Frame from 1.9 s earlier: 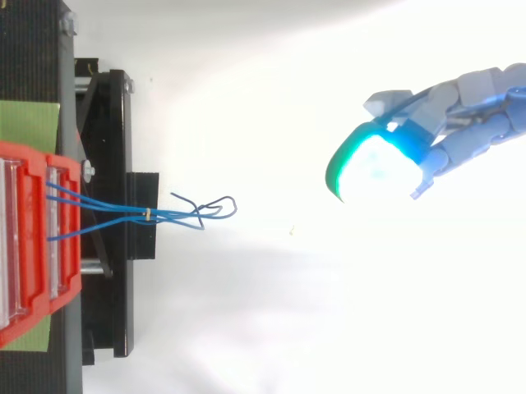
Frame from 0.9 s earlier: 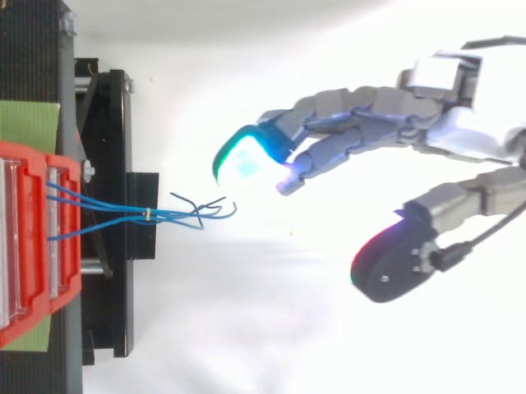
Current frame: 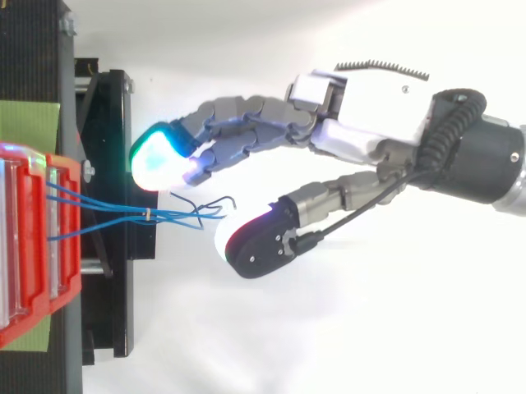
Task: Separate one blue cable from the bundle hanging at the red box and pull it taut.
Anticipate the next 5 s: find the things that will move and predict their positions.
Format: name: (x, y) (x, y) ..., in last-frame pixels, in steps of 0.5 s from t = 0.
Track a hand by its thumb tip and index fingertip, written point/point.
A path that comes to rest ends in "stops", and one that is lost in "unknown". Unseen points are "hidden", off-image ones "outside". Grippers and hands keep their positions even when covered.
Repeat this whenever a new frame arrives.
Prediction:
blue cable: (148, 211) (148, 211) (148, 211) (150, 213) (155, 233) (159, 235) (161, 233) (161, 232) (165, 230) (169, 231) (175, 233)
blue cable: (141, 213) (141, 213) (141, 213) (143, 216) (148, 236) (152, 239) (155, 238) (157, 237) (161, 233) (165, 235) (171, 238)
blue cable: (138, 219) (138, 219) (138, 219) (140, 220) (146, 239) (151, 243) (155, 248) (156, 254) (160, 252) (165, 250) (170, 254)
robot hand: (222, 254)/(146, 184) (210, 277)/(138, 218) (209, 275)/(136, 222) (205, 289)/(135, 235) (205, 315)/(130, 267) (202, 312)/(132, 274) (205, 298)/(154, 282) (200, 291)/(169, 288) (195, 283)/(178, 287) (203, 286)/(183, 288) (196, 274)/(188, 290)

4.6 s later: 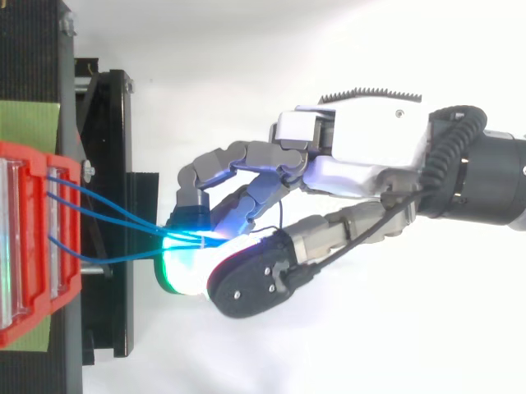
blue cable: (169, 231) (176, 234) (177, 235) (176, 235) (177, 217) (181, 196) (181, 176) (188, 178) (196, 179) (197, 188) (193, 203)
blue cable: (166, 236) (173, 238) (174, 240) (173, 239) (174, 222) (176, 203) (176, 185) (183, 188) (190, 190) (190, 200) (186, 213)
blue cable: (166, 250) (171, 254) (172, 257) (171, 256) (172, 239) (174, 221) (173, 205) (179, 206) (186, 207) (187, 216) (183, 230)
robot hand: (205, 289)/(184, 289) (193, 271)/(189, 291) (194, 274)/(191, 293) (196, 279)/(190, 292) (203, 255)/(198, 271) (205, 238)/(206, 244) (202, 195)/(202, 218) (208, 210)/(207, 220) (213, 224)/(212, 222) (209, 237)/(210, 232) (200, 250)/(205, 245)

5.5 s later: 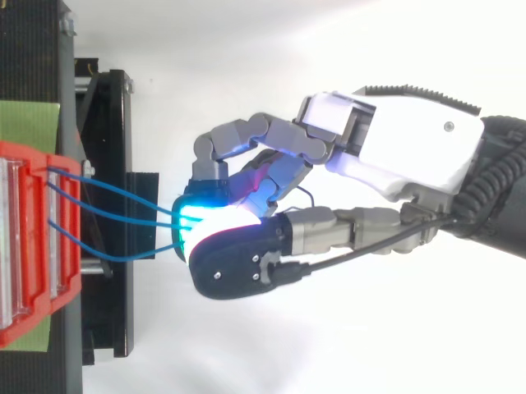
blue cable: (189, 218) (196, 229) (191, 229) (197, 228) (198, 228) (196, 228) (194, 227) (190, 224) (189, 225) (192, 227) (192, 229)
blue cable: (182, 227) (188, 240) (185, 238) (189, 237) (190, 242) (188, 250) (186, 252) (184, 248) (184, 248) (185, 252) (185, 256)
blue cable: (179, 245) (183, 255) (180, 255) (184, 254) (185, 264) (183, 277) (181, 282) stops
robot hand: (190, 263)/(199, 259) (188, 285)/(199, 266) (189, 278)/(200, 269) (190, 267)/(207, 266) (195, 281)/(208, 268) (200, 301)/(206, 271) (198, 298)/(203, 270) (189, 275)/(200, 266) (188, 275)/(200, 267) (189, 282)/(200, 268) (189, 283)/(200, 269)

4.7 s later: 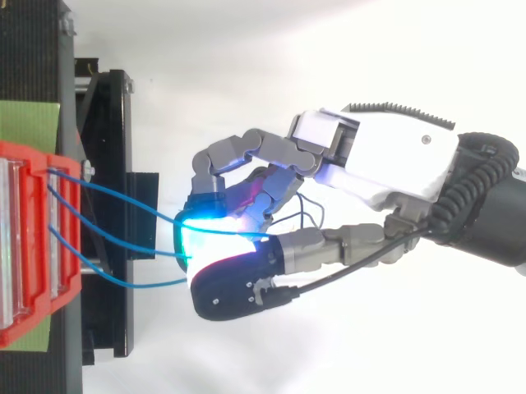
blue cable: (186, 256) (184, 255) (184, 256) (184, 261) (184, 265) (184, 267) (183, 266) (182, 266) (184, 277) (183, 279) (187, 282)
blue cable: (181, 282) (181, 281) (181, 282) (181, 283) (181, 284) (181, 285) (181, 284) (181, 284) (181, 293) (177, 294) (166, 284)
robot hand: (190, 286)/(200, 269) (188, 281)/(200, 269) (188, 282)/(200, 270) (189, 286)/(199, 271) (189, 289)/(199, 271) (189, 287)/(199, 271) (186, 277)/(199, 270) (186, 279)/(199, 271) (196, 307)/(197, 273) (194, 293)/(194, 274) (184, 248)/(196, 275)

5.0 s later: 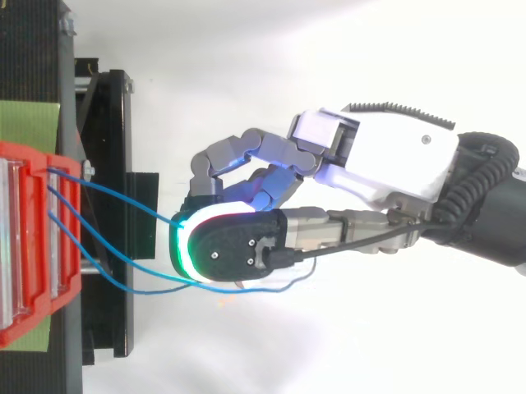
blue cable: (187, 227) (184, 227) (179, 218) (187, 221) (199, 225) (199, 229) (196, 221) (204, 225) (199, 222) (209, 228) (205, 224)
blue cable: (187, 282) (182, 271) (169, 254) (161, 236) (161, 233) (161, 234) (161, 238) (161, 234) stops
blue cable: (166, 284) (153, 266) (153, 264) stops
robot hand: (184, 248)/(196, 275) (193, 256)/(203, 260) (209, 300)/(201, 259) (202, 251)/(208, 258) (197, 251)/(210, 257) (198, 255)/(210, 257) (202, 253)/(210, 258) (199, 254)/(211, 258) (203, 250)/(212, 260) (197, 254)/(213, 261) (202, 258)/(215, 262)

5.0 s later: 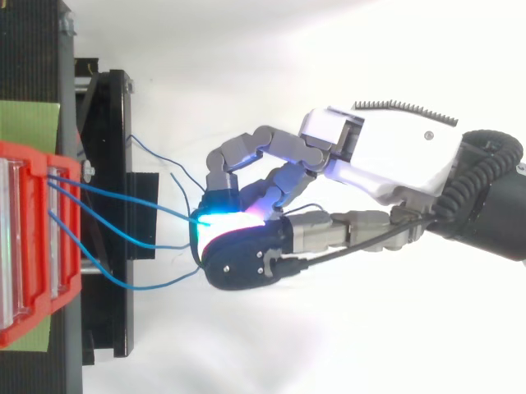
blue cable: (205, 224) (204, 216) (204, 206) (203, 194) (201, 194) (207, 195) (207, 187) (211, 188) (217, 187) stops
robot hand: (202, 258)/(215, 262) (199, 247)/(215, 259) (201, 235)/(212, 246) (202, 225)/(206, 229) (199, 233)/(199, 224) (199, 240)/(196, 224) (202, 218)/(201, 210) (214, 214)/(216, 206) (218, 205)/(222, 201) (209, 193)/(225, 197) (212, 187)/(229, 195)

